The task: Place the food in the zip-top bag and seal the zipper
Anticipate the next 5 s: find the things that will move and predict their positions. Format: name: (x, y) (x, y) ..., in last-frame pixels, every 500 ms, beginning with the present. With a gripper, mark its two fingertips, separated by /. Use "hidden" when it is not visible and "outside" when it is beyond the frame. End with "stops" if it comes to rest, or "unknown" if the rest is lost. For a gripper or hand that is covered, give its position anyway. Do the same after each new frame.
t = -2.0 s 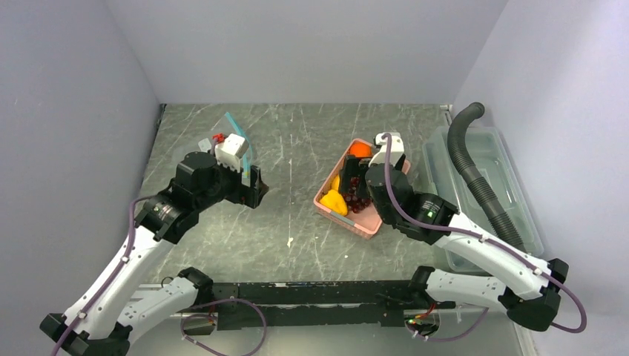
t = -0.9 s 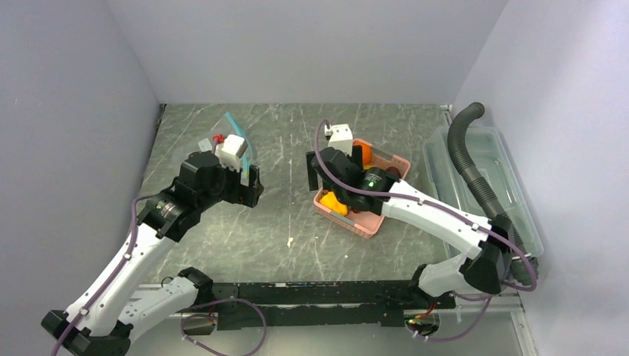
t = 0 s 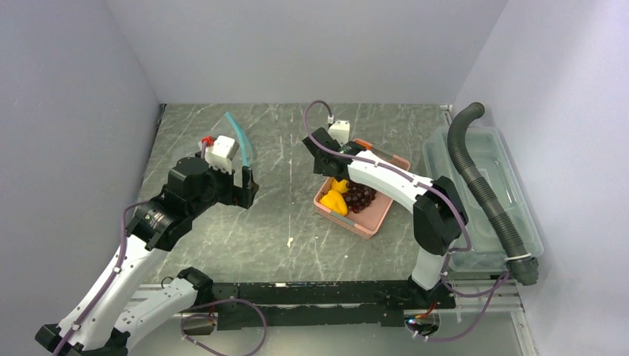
pink plastic basket: (362, 188) (362, 188) (362, 188) (366, 183) (374, 188) (371, 197) (365, 200) stops
orange fruit: (361, 153) (361, 153) (361, 153) hidden (353, 160) (345, 174) (339, 176) stops
yellow bell pepper: (334, 203) (334, 203) (334, 203) (347, 204) (359, 213) (358, 227) (353, 231) stops
yellow lemon: (340, 184) (340, 184) (340, 184) (344, 186) (351, 196) (347, 207) (341, 210) stops
bunch of dark red grapes: (359, 196) (359, 196) (359, 196) (365, 190) (371, 195) (367, 205) stops
round dark purple fruit: hidden hidden hidden (385, 158) (384, 164) (375, 171) (372, 174) (372, 174) hidden hidden hidden
robot's left gripper: (229, 176)/(258, 186) (228, 176)/(258, 186) (230, 176)/(259, 186) (231, 176)/(259, 187) (231, 176)/(260, 187) (231, 176)/(260, 187) (231, 176)/(260, 187) (231, 177)/(260, 187) (222, 177)/(253, 183) (218, 169)/(249, 172) (225, 147)/(253, 151)
robot's right gripper: (324, 167)/(341, 169) (324, 168)/(339, 170) (330, 172)/(338, 173) (335, 175)/(336, 175) (341, 185)/(342, 185) (334, 200)/(335, 200) (330, 204)/(331, 204) (323, 201)/(336, 200) (323, 190)/(341, 189) (336, 191)/(356, 191) (346, 198)/(366, 197)

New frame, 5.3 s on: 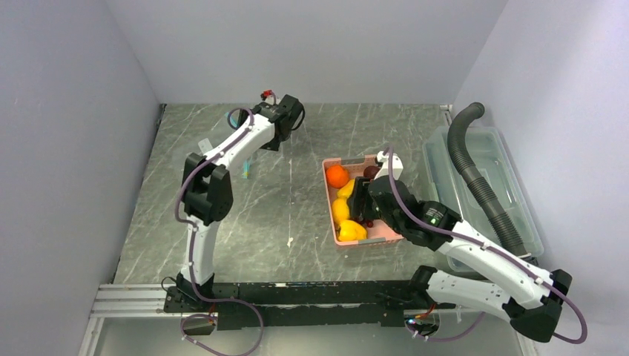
clear zip-top bag with blue zipper: (212, 151) (212, 151) (212, 151) (211, 153) (208, 153) (205, 158) (205, 164) (209, 172) (220, 176) (230, 182) (237, 191)
robot's left gripper: (233, 141)/(258, 147) (227, 137)/(249, 145) (222, 137)/(240, 145) (219, 140)/(233, 147) (212, 135)/(223, 140) (210, 142)/(219, 146) (205, 157)/(216, 161) (213, 172)/(213, 172) (220, 169)/(220, 169) (233, 174)/(233, 174) (246, 186)/(246, 186)
robot's right gripper: (349, 200)/(369, 199) (352, 201)/(372, 199) (353, 202)/(373, 200) (352, 203)/(372, 200) (349, 204)/(370, 202) (348, 205)/(368, 203) (348, 208)/(367, 205) (347, 208)/(366, 206) (337, 209)/(356, 206) (315, 204)/(335, 200) (292, 200)/(313, 196)

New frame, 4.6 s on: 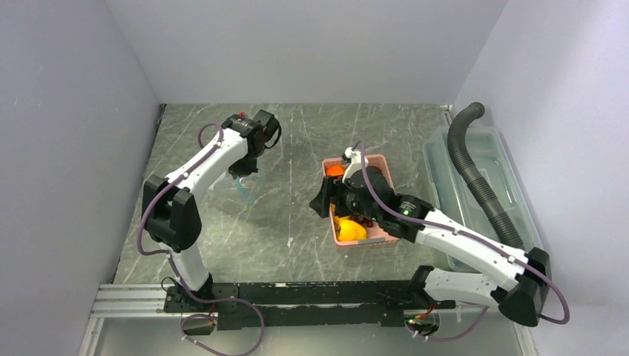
clear zip-top bag with blue zipper: (232, 183) (238, 193) (243, 201) (245, 203) (245, 201) (246, 198) (247, 198) (245, 196) (241, 194) stops
robot's left gripper: (235, 177)/(235, 177) (247, 187)/(247, 187) (250, 194)/(250, 194) (248, 198)/(248, 198) (243, 200)/(243, 200) (235, 195)/(237, 195) (230, 195)/(247, 199) (229, 195)/(245, 198) (223, 193)/(237, 195) (223, 189)/(235, 191) (224, 189)/(232, 190)
robot's right gripper: (311, 203)/(331, 199) (287, 200)/(308, 196) (266, 196)/(288, 191) (264, 189)/(282, 186) (275, 184)/(275, 184) (282, 181)/(282, 181) (280, 184)/(281, 183) (272, 179)/(272, 179) (268, 180)/(268, 180) (264, 178)/(264, 178) (263, 177)/(264, 177)

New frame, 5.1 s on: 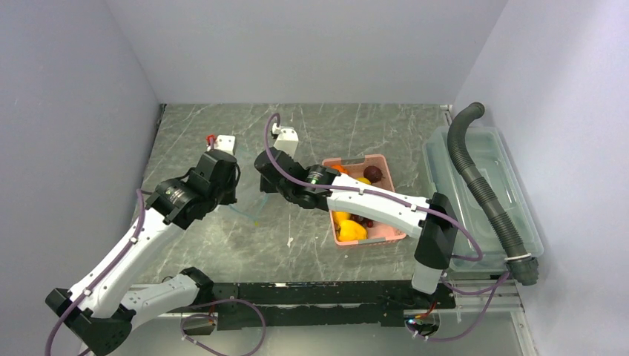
robot's left gripper: (224, 189)/(232, 189) (228, 188)/(228, 188) (217, 172)/(217, 172) (216, 171)/(216, 171) (216, 171)/(216, 171) (217, 170)/(217, 170) (214, 168)/(214, 168) (219, 171)/(219, 171) (229, 177)/(229, 177) (231, 181)/(231, 181) (232, 184)/(232, 184)
robot's right gripper: (263, 177)/(264, 177) (263, 177)/(264, 177) (275, 182)/(275, 182) (277, 188)/(278, 188) (275, 185)/(277, 185) (271, 179)/(284, 178) (276, 172)/(292, 171) (306, 187)/(324, 185) (336, 188)/(357, 188) (337, 187)/(363, 188) (333, 178)/(358, 180)

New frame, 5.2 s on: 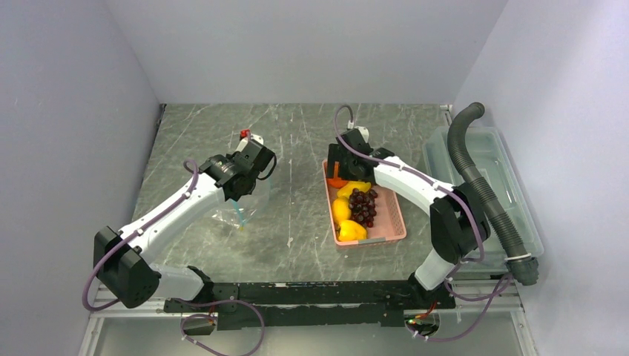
orange fruit: (337, 176) (337, 176) (337, 177) (337, 178) (337, 174) (333, 170) (303, 176) (279, 190) (271, 194) (267, 195) (272, 192)
robot's right gripper: (331, 174)/(356, 176) (331, 175)/(355, 177) (328, 174)/(351, 177) (328, 177)/(350, 179) (332, 172)/(353, 175) (326, 167)/(346, 168) (295, 177)/(312, 173) (274, 191)/(290, 186) (264, 195)/(279, 191) (261, 195)/(277, 192) (264, 191)/(282, 190)

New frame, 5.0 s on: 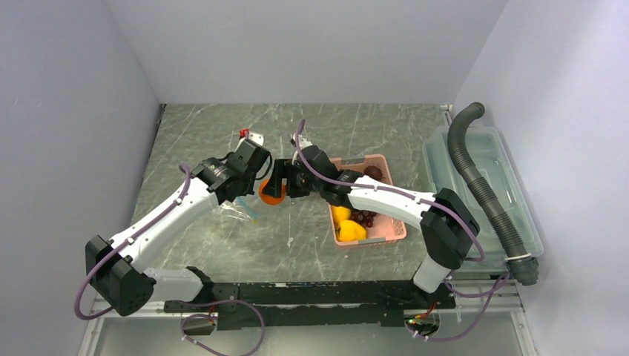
orange fruit: (272, 192) (266, 190) (261, 197) (242, 197) (233, 194) stops
robot's right gripper: (264, 191)/(283, 190) (258, 189)/(277, 188) (255, 188)/(277, 187) (253, 189)/(277, 188) (268, 187)/(292, 185) (298, 191)/(323, 188) (333, 209)/(360, 206) (345, 223)/(373, 221) (341, 230)/(368, 229) (342, 232)/(368, 232) (348, 228)/(365, 228)

